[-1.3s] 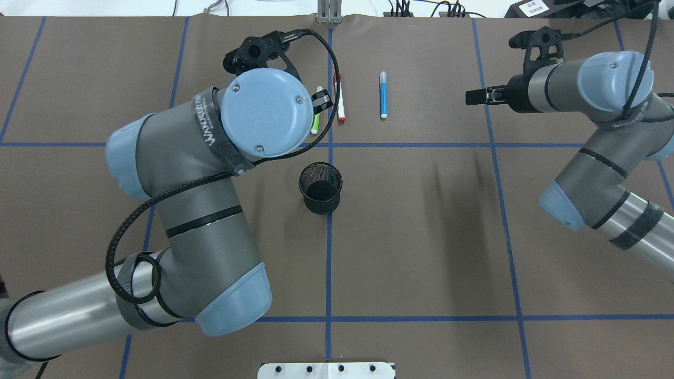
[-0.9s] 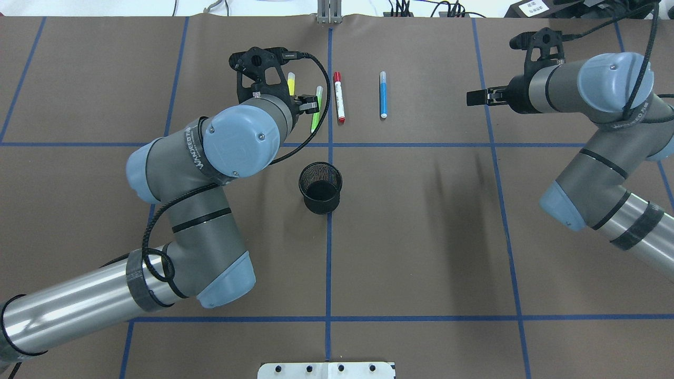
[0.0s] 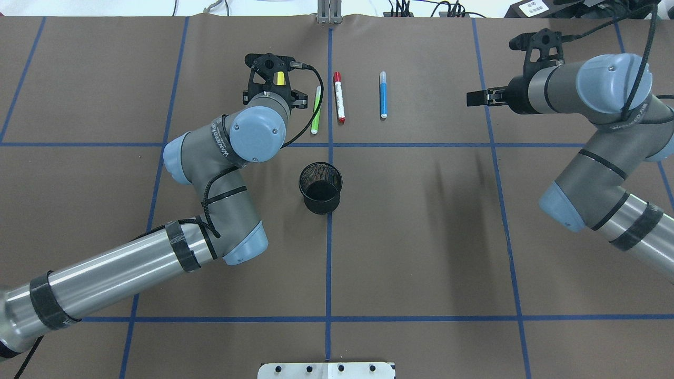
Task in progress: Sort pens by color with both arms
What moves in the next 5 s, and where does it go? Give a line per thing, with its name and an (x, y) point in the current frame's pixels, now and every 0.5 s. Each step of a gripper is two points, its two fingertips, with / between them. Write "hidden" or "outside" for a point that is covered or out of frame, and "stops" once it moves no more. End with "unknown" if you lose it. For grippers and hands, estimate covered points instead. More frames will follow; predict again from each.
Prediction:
robot's left gripper: (277, 89)/(284, 90) (282, 89)/(289, 90) (274, 90)/(298, 92) (249, 97)/(289, 100) (151, 81)/(194, 89) (21, 67)/(64, 79) outside outside outside outside outside
robot's right gripper: (468, 100)/(504, 96) (467, 101)/(503, 98) (466, 102)/(502, 98) (483, 104)/(519, 100) (555, 95)/(592, 89) (659, 94)/outside outside outside outside outside outside

